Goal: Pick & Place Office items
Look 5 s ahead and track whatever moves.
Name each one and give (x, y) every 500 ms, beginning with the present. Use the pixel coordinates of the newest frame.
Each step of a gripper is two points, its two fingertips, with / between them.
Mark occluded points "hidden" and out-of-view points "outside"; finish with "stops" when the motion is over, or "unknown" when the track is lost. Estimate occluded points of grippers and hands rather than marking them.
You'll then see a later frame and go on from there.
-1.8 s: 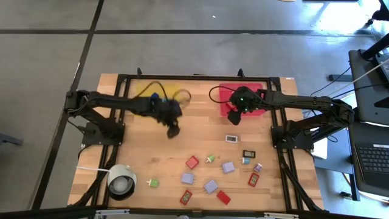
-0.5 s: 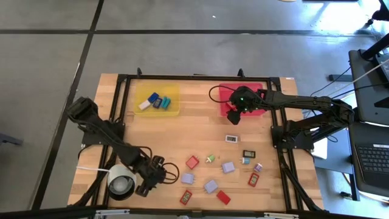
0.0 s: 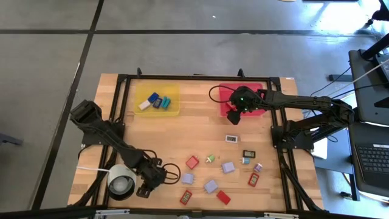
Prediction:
green plug charger: hidden hidden hidden hidden hidden (207, 102) (210, 100) (213, 98) (217, 94) hidden hidden
robot's left gripper: (157, 181)/(154, 189) (156, 177)/(152, 184) (169, 162)/(167, 168) (190, 135)/(188, 140) (201, 116)/(202, 121) (205, 99)/(207, 105) (210, 97)/(212, 103) (213, 97)/(215, 104) (213, 96)/(215, 105) (210, 98)/(213, 107) (208, 99)/(211, 108)
robot's right gripper: (226, 113)/(231, 105) (226, 113)/(231, 105) (226, 113)/(231, 105) (226, 113)/(231, 105) (219, 108)/(224, 99) (212, 101)/(217, 96) (209, 101)/(214, 96) (208, 101)/(211, 96) (210, 99)/(212, 96) (234, 88)/(239, 86) (242, 96)/(247, 94)

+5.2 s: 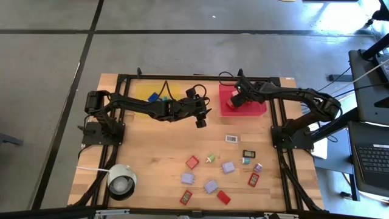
robot's left gripper: (208, 99)/(211, 108) (206, 101)/(209, 110) (205, 117)/(206, 126) (193, 141)/(189, 149) (188, 145)/(187, 154) (188, 148)/(189, 156) (188, 148)/(188, 156) (188, 148)/(188, 156) (188, 148)/(188, 156) (190, 142)/(191, 150) (198, 130)/(202, 138)
robot's right gripper: (241, 96)/(246, 93) (239, 96)/(248, 91) (240, 90)/(249, 84) (239, 94)/(248, 88) (232, 106)/(238, 99) (231, 130)/(233, 119) (230, 142)/(231, 132) (232, 144)/(233, 134) (234, 145)/(235, 136) (233, 144)/(234, 139) (222, 133)/(224, 127)

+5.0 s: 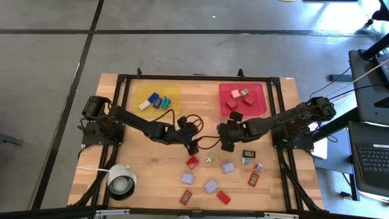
white eraser with dark label: hidden (218, 123) (216, 123) (214, 121) (211, 118) (207, 114) hidden hidden hidden hidden hidden
robot's left gripper: (198, 130)/(202, 138) (207, 120)/(212, 128) (212, 120)/(216, 128) (214, 123)/(216, 127) (215, 123)/(216, 126) (206, 114)/(207, 116) (175, 97)/(177, 99) (159, 91)/(161, 93) (160, 96)/(162, 97) (159, 94)/(162, 97) (157, 90)/(161, 94)
robot's right gripper: (222, 133)/(224, 127) (220, 124)/(222, 118) (218, 125)/(219, 119) (219, 123)/(219, 118) (217, 130)/(218, 121) (222, 138)/(224, 125) (240, 146)/(243, 135) (250, 147)/(254, 138) (252, 151)/(256, 142) (252, 152)/(256, 143) (253, 154)/(257, 145)

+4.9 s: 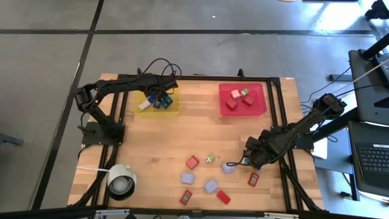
black eraser: (249, 154) hidden hidden hidden hidden hidden (236, 140) (224, 127) (216, 123) stops
robot's left gripper: (157, 91)/(161, 96) (157, 86)/(162, 92) (157, 87)/(162, 93) (157, 87)/(162, 93) (157, 87)/(162, 93) (157, 87)/(162, 93) (186, 99)/(189, 105) (207, 114)/(210, 121) (210, 117)/(212, 124) (211, 117)/(214, 123) (212, 117)/(213, 120)
robot's right gripper: (253, 154)/(257, 145) (251, 157)/(254, 148) (250, 158)/(254, 146) (253, 159)/(256, 146) (253, 160)/(254, 148) (252, 159)/(253, 153) (239, 145)/(240, 139) (225, 130)/(228, 124) (216, 125)/(218, 119) (215, 123)/(217, 117) (216, 121)/(218, 115)

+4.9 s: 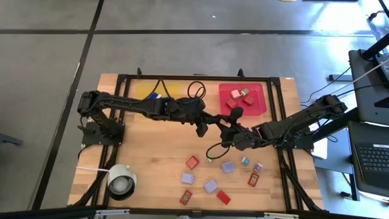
robot's left gripper: (212, 118)/(213, 120) (211, 117)/(212, 119) (188, 101)/(190, 104) (169, 98)/(171, 100) (167, 100)/(170, 104) (167, 94)/(172, 100) (173, 96)/(178, 102) (174, 97)/(179, 104) stops
robot's right gripper: (216, 121)/(218, 115) (213, 130)/(216, 118) (224, 138)/(226, 126) (234, 139)/(237, 129) (233, 143)/(236, 133) (238, 158)/(241, 150) (242, 163)/(247, 155) (245, 163)/(248, 158) (245, 147)/(247, 142) (242, 113)/(245, 108) (236, 98)/(239, 94)

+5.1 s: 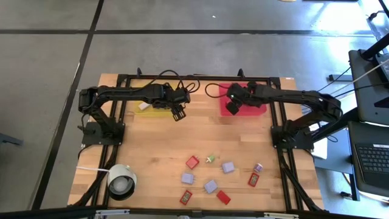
robot's right gripper: (236, 98)/(239, 95) (234, 102)/(237, 99) (230, 105)/(234, 102) (229, 106)/(236, 100) (239, 121)/(245, 115) (253, 154)/(261, 149) (253, 163)/(263, 165) (254, 166)/(264, 168) (254, 167)/(263, 168) (255, 167)/(261, 167) (242, 141)/(248, 141)

